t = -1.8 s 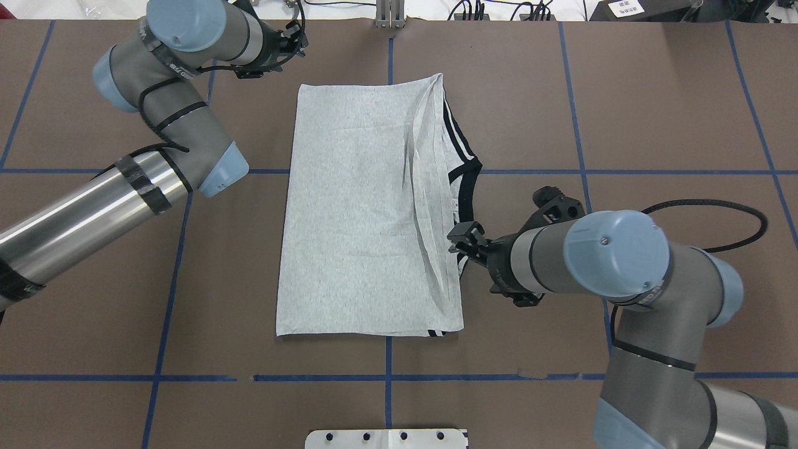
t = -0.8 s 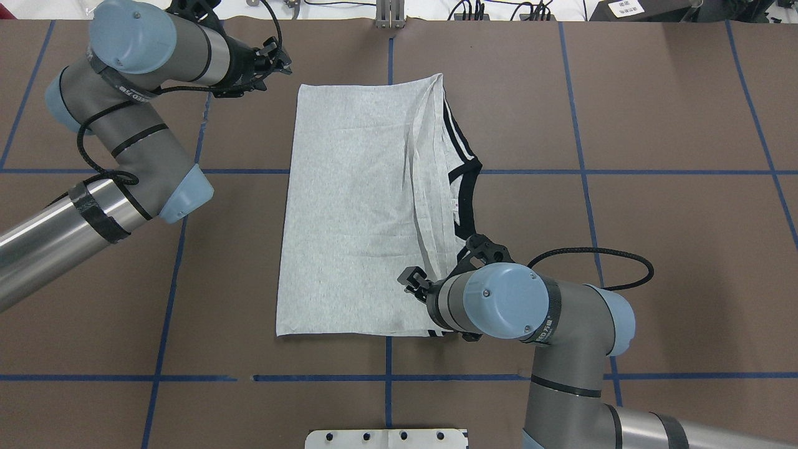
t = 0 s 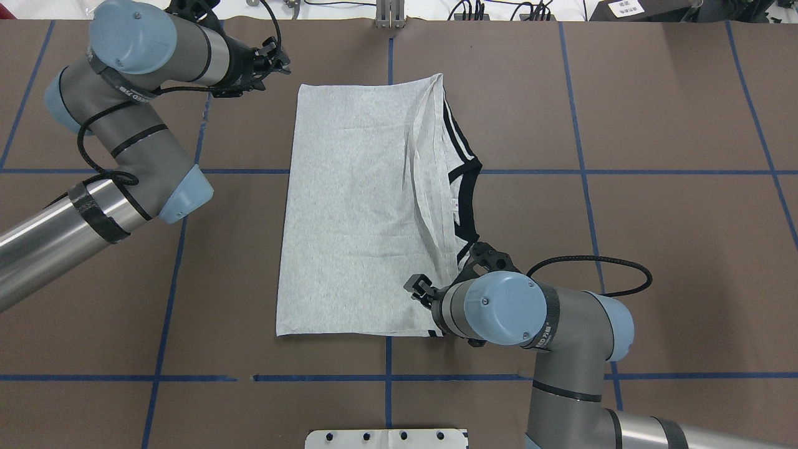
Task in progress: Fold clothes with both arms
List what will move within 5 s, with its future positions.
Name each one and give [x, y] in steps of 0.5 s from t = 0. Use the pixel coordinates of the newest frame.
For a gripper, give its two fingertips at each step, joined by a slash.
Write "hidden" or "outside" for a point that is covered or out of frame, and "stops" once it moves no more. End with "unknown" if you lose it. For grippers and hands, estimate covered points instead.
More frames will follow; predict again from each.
robot's left gripper: [264, 84]/[287, 70] [263, 85]/[286, 70] [262, 84]/[285, 69] [256, 90]/[279, 75] [283, 141]/[306, 124] [294, 196]/[318, 177] [294, 203]/[319, 183] stops
robot's right gripper: [417, 296]/[454, 327] [417, 298]/[454, 329] [421, 304]/[449, 328] [430, 313]/[432, 315] [434, 310]/[436, 312] [442, 312]/[444, 314] [441, 301]/[453, 315] [441, 293]/[461, 314] [440, 289]/[468, 320] [441, 296]/[474, 331] [438, 296]/[470, 329]

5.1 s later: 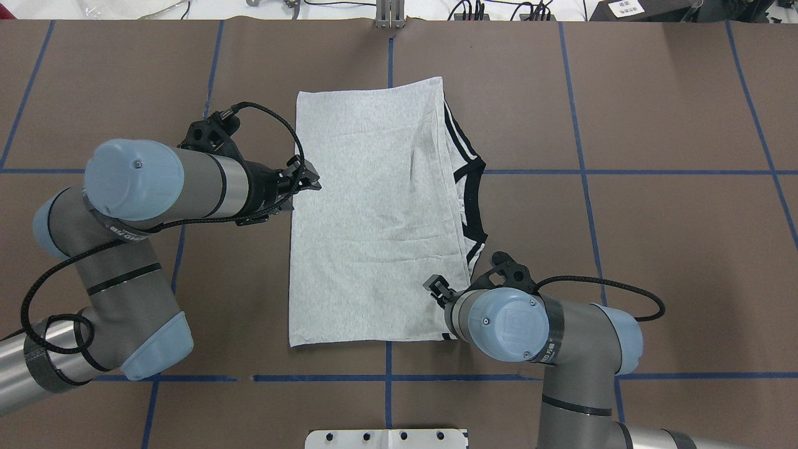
grey shirt with black stripes: [379, 213] [379, 213] [379, 213] [380, 216] [383, 225] [384, 229] [384, 229] [385, 230] [389, 235] [393, 240] [393, 225]
robot's left gripper: [292, 204]/[317, 184] [292, 204]/[317, 184] [292, 203]/[317, 184] [294, 211]/[318, 191] [290, 286]/[315, 266] [280, 351]/[307, 330] [279, 360]/[305, 341] [292, 353]/[295, 351] [306, 358]/[307, 358] [307, 342]/[308, 341] [315, 240]/[316, 239]
robot's right gripper: [436, 294]/[468, 328] [430, 290]/[460, 322] [440, 295]/[452, 308] [445, 300]/[449, 303] [443, 310]/[447, 314] [443, 313]/[447, 317] [443, 313]/[446, 317] [443, 313]/[446, 317] [452, 333]/[456, 337] [456, 329]/[460, 334] [454, 246]/[457, 250]

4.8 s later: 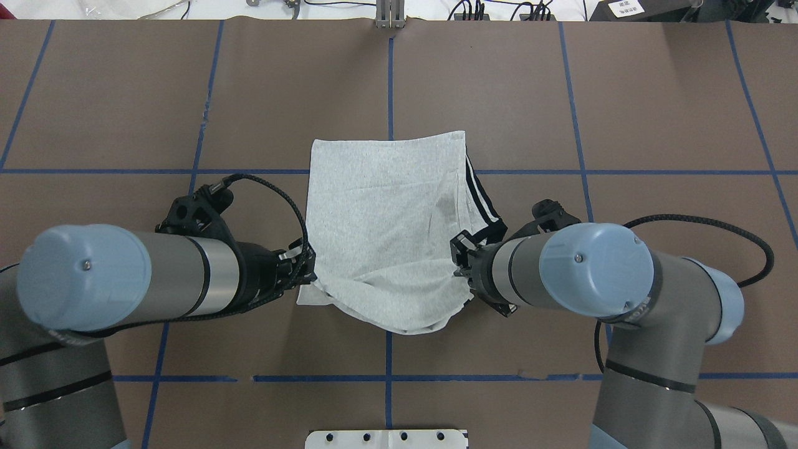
grey shirt with black stripes: [393, 229] [395, 216] [397, 203] [397, 192] stops
robot's left gripper: [311, 275]/[312, 274] [312, 196]/[312, 196] [314, 164]/[315, 163] [301, 118]/[305, 115] [263, 82]/[288, 73] [189, 71]/[216, 73] [62, 59]/[88, 68] outside outside outside outside
robot's right gripper: [459, 273]/[462, 277] [448, 210]/[451, 214] [441, 171]/[444, 175] [441, 129]/[458, 145] [474, 69]/[511, 94] [558, 70]/[600, 84] [698, 57]/[743, 63] [770, 95]/outside [790, 143]/outside outside outside

